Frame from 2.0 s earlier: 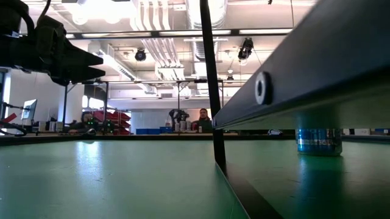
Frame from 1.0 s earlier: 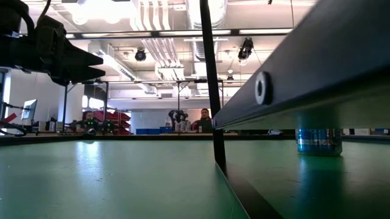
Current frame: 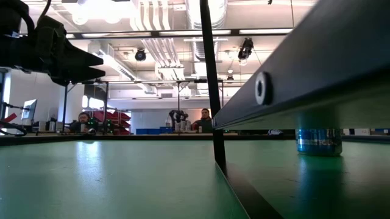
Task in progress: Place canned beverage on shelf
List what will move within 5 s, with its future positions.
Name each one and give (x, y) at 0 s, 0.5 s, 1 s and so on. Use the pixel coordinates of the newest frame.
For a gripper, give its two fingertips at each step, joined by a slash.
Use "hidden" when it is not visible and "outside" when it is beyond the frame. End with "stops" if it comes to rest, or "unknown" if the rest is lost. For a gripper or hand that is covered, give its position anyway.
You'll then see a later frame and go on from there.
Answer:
robot's right gripper: outside (286, 32)/(333, 37) (283, 48)/(333, 53) (289, 74)/(343, 76) (306, 78)/(342, 79) (312, 77)/(330, 78) (304, 77)/(342, 80) (276, 83)/(328, 85) (284, 88)/(338, 84) (285, 92)/(335, 90) (292, 91)/(327, 90)

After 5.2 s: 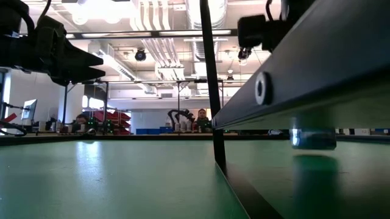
blue and silver beverage can: (309, 97) (296, 57) (285, 35) (276, 18) (284, 22) (288, 25) (296, 29) (304, 25) stops
robot's right gripper: (286, 83)/(322, 83) (266, 35)/(298, 41) (264, 14)/(289, 28) outside/(275, 14) outside/(291, 4) outside/(287, 5) outside/(294, 10) outside/(314, 4) outside/(305, 6) outside/(295, 6) outside

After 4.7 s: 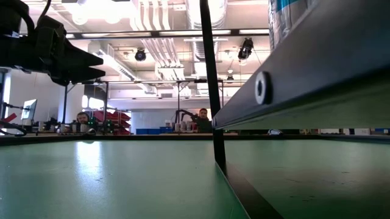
robot's right gripper: outside outside outside outside/(352, 21) (388, 17)/(355, 49) (374, 28)/(348, 56) (356, 36)/(330, 58) (354, 37)/(327, 57) stops

